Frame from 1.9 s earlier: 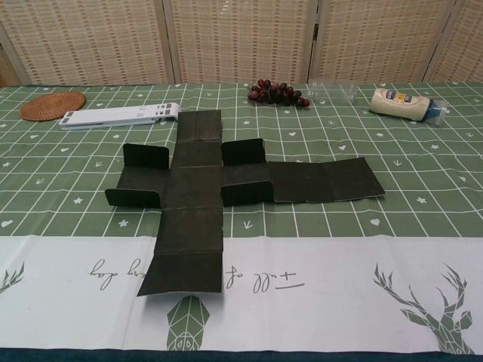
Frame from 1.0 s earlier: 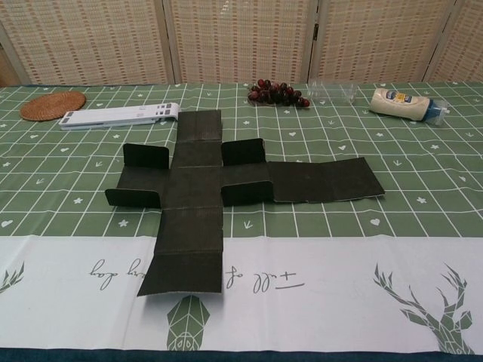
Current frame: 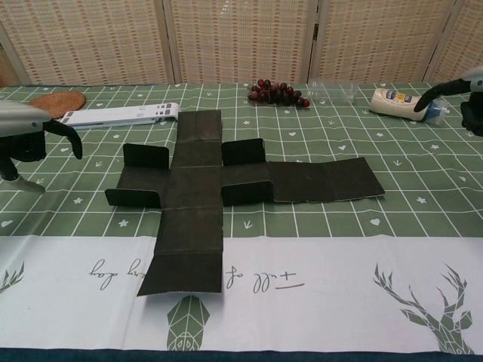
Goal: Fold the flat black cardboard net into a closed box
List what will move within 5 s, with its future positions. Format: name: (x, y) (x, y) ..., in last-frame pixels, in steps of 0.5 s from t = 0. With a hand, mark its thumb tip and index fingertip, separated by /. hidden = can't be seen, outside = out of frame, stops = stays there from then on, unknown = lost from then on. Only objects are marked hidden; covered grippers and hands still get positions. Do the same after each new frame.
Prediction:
black cardboard box net: (220, 193) (220, 193) (220, 192) (220, 192) (220, 192) (220, 192) (234, 192) (241, 192) (242, 192) stops
left hand: (43, 190)/(79, 157) (68, 184)/(96, 165) (87, 180)/(116, 160) (98, 176)/(141, 128) (104, 181)/(148, 134) (118, 184)/(158, 135) (131, 183)/(168, 130) (137, 182)/(171, 127) (138, 183)/(172, 127) (141, 184)/(175, 127) (151, 180)/(184, 122)
right hand: (466, 125)/(416, 110) (455, 150)/(410, 140) (446, 164)/(404, 157) (446, 164)/(402, 154) (456, 152)/(412, 142) (459, 161)/(416, 152) (458, 169)/(415, 159) (440, 177)/(398, 167) (434, 184)/(393, 173) (430, 188)/(390, 173) (401, 181)/(364, 158)

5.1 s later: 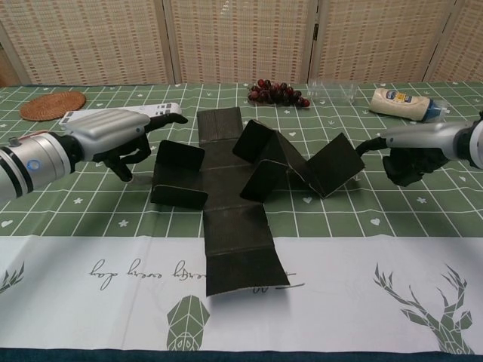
black cardboard box net: (246, 192) (259, 182) (269, 174) (270, 176) (271, 182) (268, 192) stops
left hand: (153, 179)/(186, 121) (168, 176)/(199, 114) (169, 169)/(199, 106) (144, 154)/(170, 91) (115, 143)/(137, 79) (100, 139)/(120, 74) (58, 140)/(75, 71) (22, 141)/(35, 66) (29, 144)/(45, 67) (30, 147)/(45, 70) (30, 147)/(46, 72)
right hand: (394, 179)/(357, 154) (367, 178)/(327, 154) (359, 175)/(316, 154) (377, 170)/(331, 149) (400, 164)/(350, 140) (416, 150)/(364, 125) (454, 143)/(405, 109) (440, 136)/(388, 104) (376, 189)/(333, 130) (371, 192)/(330, 134) (352, 195)/(315, 142)

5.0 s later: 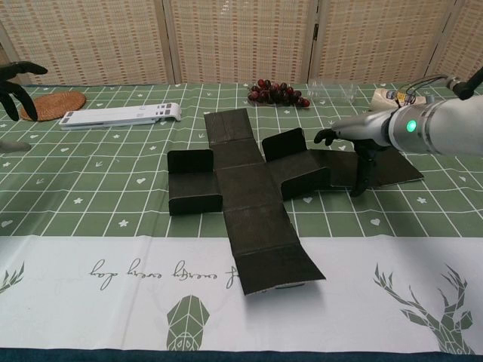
black cardboard box net: (268, 193) (268, 193) (269, 194) (257, 195) (245, 202) (243, 207) (243, 208) (243, 209) (254, 206) (250, 209) (249, 207)
left hand: (30, 147)/(47, 72) (26, 148)/(41, 72) (27, 151)/(42, 75) (27, 150)/(40, 75) (69, 168)/(90, 124) (108, 190)/(144, 125) (135, 198)/(177, 131) (141, 199)/(182, 134) (155, 192)/(187, 115) (167, 183)/(189, 100) (177, 198)/(189, 121)
right hand: (352, 195)/(315, 142) (346, 194)/(306, 144) (347, 194)/(309, 149) (336, 189)/(302, 146) (326, 194)/(289, 146) (325, 199)/(288, 151) (326, 201)/(289, 155) (325, 203)/(289, 155) (325, 200)/(289, 149) (317, 195)/(276, 146) (303, 179)/(249, 134)

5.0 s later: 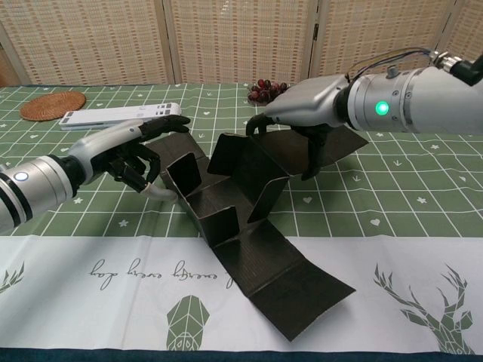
black cardboard box net: (249, 207) (252, 210) (252, 212) (248, 214) (245, 215) (245, 214) (237, 208) (203, 181) (165, 119) (153, 80) (153, 82)
left hand: (177, 198)/(189, 121) (186, 211)/(201, 138) (190, 219)/(205, 151) (191, 223)/(203, 158) (193, 226)/(202, 165) (195, 228)/(202, 168) (189, 222)/(194, 167) (159, 193)/(158, 150) (121, 124)/(112, 102) (114, 74)/(102, 65) (119, 60)/(105, 56)
right hand: (303, 179)/(249, 134) (300, 178)/(236, 141) (291, 178)/(220, 144) (285, 178)/(210, 147) (281, 178)/(206, 148) (277, 179)/(197, 146) (277, 181)/(193, 133) (291, 156)/(218, 81) (333, 165)/(281, 81) (328, 198)/(289, 114) (288, 217)/(253, 147)

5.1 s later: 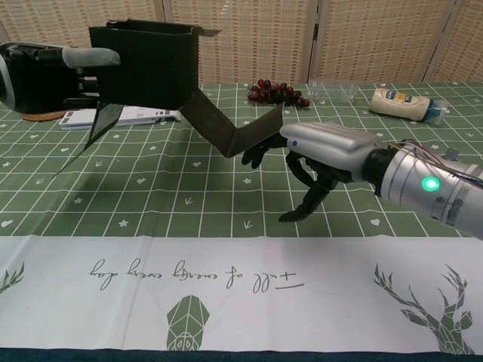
black cardboard box net: (153, 84) (149, 102) (145, 89) (146, 83) (148, 101) (154, 122) (164, 145) (168, 165) (176, 181) (183, 192) (186, 188)
left hand: (119, 58)/(106, 54) (117, 82)/(104, 74) (108, 66)/(97, 65) (106, 63)/(95, 60) (115, 92)/(105, 79) (124, 120)/(117, 99) (138, 148)/(133, 119) (148, 172)/(147, 133) (158, 207)/(164, 149) (159, 229)/(169, 158) (162, 231)/(168, 159)
right hand: (279, 219)/(246, 153) (269, 192)/(241, 126) (280, 216)/(234, 137) (262, 216)/(219, 143) (246, 189)/(204, 110) (248, 166)/(204, 81) (231, 164)/(183, 79) (215, 179)/(161, 106) (215, 201)/(158, 144) (220, 213)/(167, 167) (224, 217)/(176, 185)

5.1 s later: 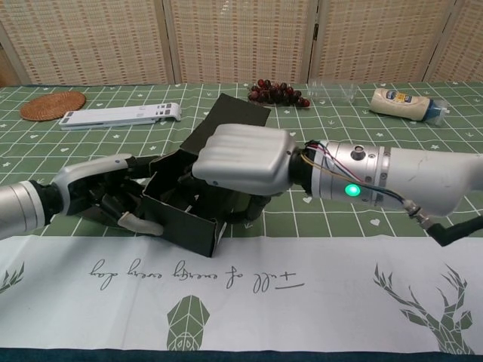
black cardboard box net: (186, 188) (187, 189) (187, 189) (186, 192) (186, 196) (179, 192) (165, 187) (159, 186) stops
left hand: (162, 231)/(168, 159) (165, 231)/(170, 159) (166, 232)/(171, 160) (163, 232)/(178, 157) (143, 210)/(166, 131) (120, 186)/(140, 104) (104, 176)/(122, 93) (102, 173)/(121, 89) (101, 173)/(120, 88) (94, 172)/(114, 86) (88, 170)/(107, 84)
right hand: (225, 218)/(177, 189) (226, 221)/(182, 196) (226, 213)/(181, 186) (240, 190)/(182, 157) (290, 195)/(228, 158) (299, 199)/(246, 166) (271, 184)/(230, 151) (262, 202)/(237, 146) (240, 217)/(234, 151) (213, 217)/(218, 153) (195, 220)/(205, 155)

